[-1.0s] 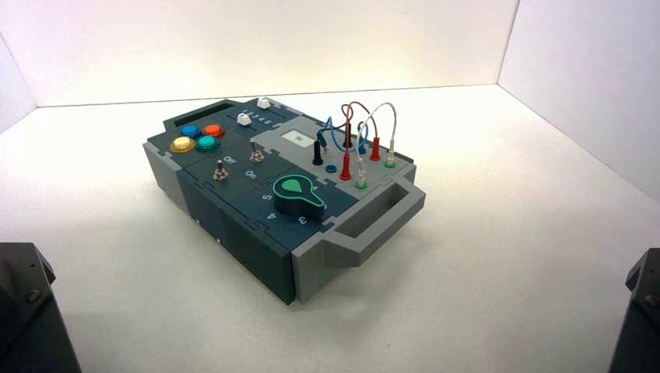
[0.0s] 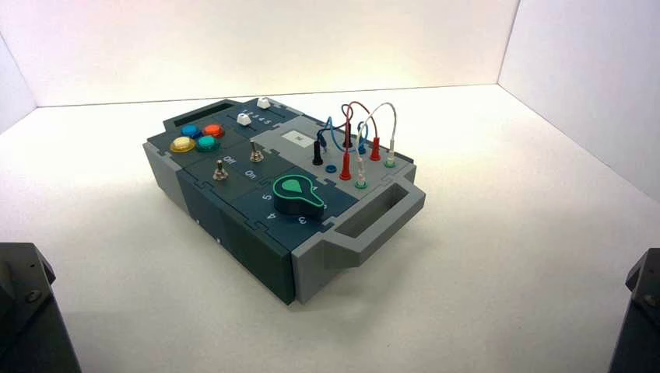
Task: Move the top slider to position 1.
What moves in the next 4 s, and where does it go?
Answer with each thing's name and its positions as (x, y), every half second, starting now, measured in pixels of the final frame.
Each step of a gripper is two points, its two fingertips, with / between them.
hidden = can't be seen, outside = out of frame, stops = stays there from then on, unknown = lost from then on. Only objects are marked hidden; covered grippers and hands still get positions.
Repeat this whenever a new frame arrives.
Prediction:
robot's left gripper: outside (253, 36)/(253, 36) (278, 75)/(278, 75) (284, 93)/(284, 93) (272, 96)/(272, 96) (276, 96)/(276, 96) (270, 95)/(270, 95) (266, 95)/(266, 95) (268, 88)/(268, 88)

